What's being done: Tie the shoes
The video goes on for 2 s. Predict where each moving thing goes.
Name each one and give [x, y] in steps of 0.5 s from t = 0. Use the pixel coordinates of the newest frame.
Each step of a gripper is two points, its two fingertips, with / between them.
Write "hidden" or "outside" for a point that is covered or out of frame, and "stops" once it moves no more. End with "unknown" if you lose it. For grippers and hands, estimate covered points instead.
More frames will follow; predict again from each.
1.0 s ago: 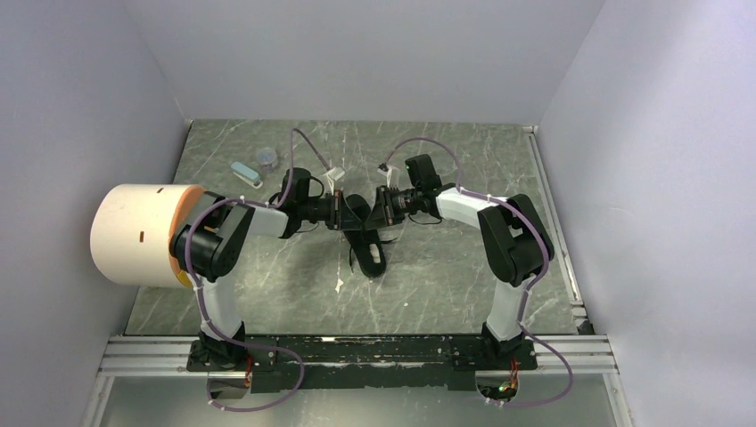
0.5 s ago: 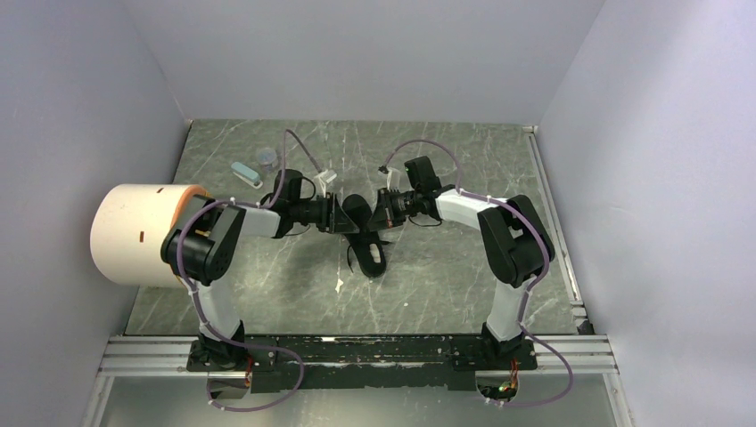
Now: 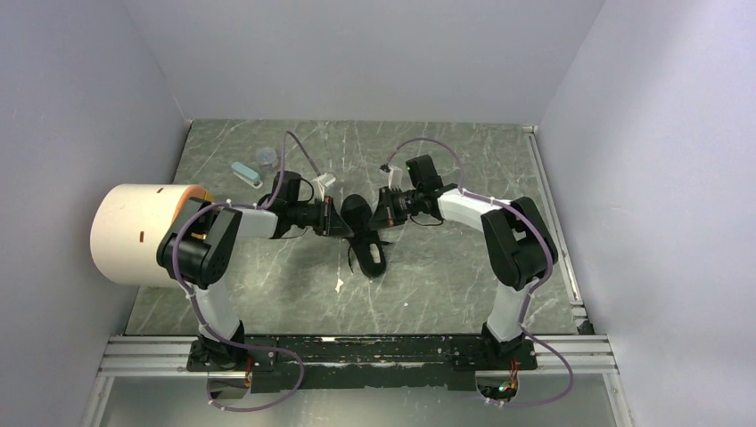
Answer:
robot's left gripper: [353, 234]/[353, 234] [349, 243]/[349, 243] [342, 257]/[342, 257] stops
robot's right gripper: [367, 228]/[368, 228] [375, 225]/[375, 225] [390, 231]/[390, 231] [395, 228]/[395, 228] [398, 230]/[398, 230]

